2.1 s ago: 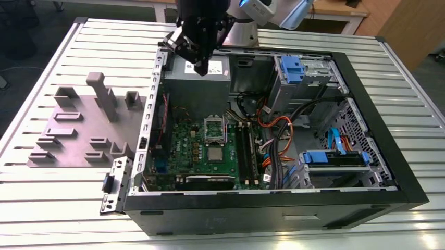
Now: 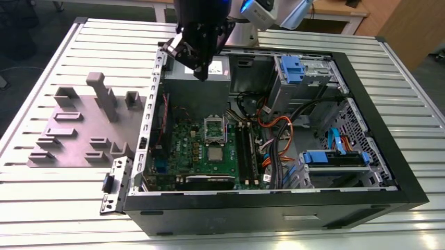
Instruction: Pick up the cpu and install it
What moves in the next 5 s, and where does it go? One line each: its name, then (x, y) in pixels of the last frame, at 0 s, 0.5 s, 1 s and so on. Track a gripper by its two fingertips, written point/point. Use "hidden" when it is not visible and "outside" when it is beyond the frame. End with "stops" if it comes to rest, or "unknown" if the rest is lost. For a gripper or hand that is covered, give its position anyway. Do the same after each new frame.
gripper: (202, 79)/(202, 79) (202, 82)/(202, 82) (202, 84)/(202, 84) (202, 89)/(202, 90) (204, 93)/(204, 93) (211, 95)/(211, 95) (215, 97)/(215, 97) (215, 98)/(215, 98) (215, 100)/(215, 100) (217, 101)/(217, 101) (220, 103)/(219, 103)

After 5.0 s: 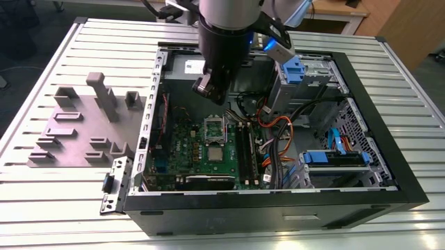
gripper: (220, 103)/(219, 103) (221, 107)/(221, 107) (228, 110)/(228, 110) (237, 113)/(236, 113) (238, 113)/(238, 113) (238, 111)/(238, 111) (239, 113)/(238, 113) (238, 115)/(238, 115) stops

